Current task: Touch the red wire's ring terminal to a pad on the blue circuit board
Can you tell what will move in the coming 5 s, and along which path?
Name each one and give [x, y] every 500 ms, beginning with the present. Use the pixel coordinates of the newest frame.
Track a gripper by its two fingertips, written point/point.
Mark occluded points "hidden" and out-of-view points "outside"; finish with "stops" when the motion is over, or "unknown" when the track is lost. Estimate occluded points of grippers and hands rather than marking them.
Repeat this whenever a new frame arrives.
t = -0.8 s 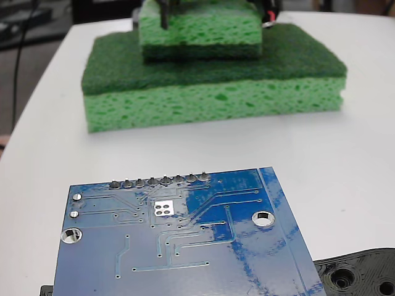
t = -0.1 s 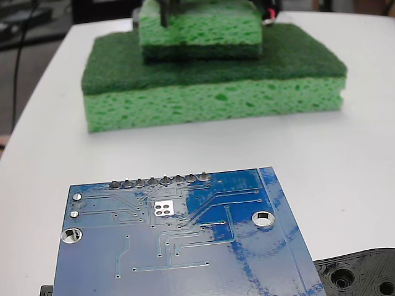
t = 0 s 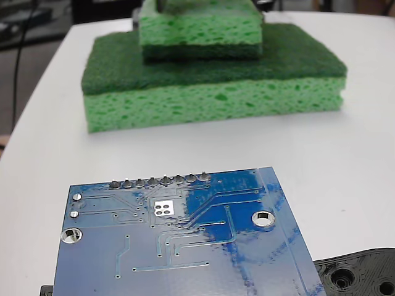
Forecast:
red wire with ring terminal: [264, 1] hidden hidden [201, 129] [175, 155] [173, 168] [170, 165] hidden hidden hidden hidden
black robot gripper: [160, 12]/[264, 7] outside outside [20, 125]/[189, 95] [12, 145]/[169, 116] [14, 156]/[168, 127] [10, 152]/[165, 124] outside outside outside outside

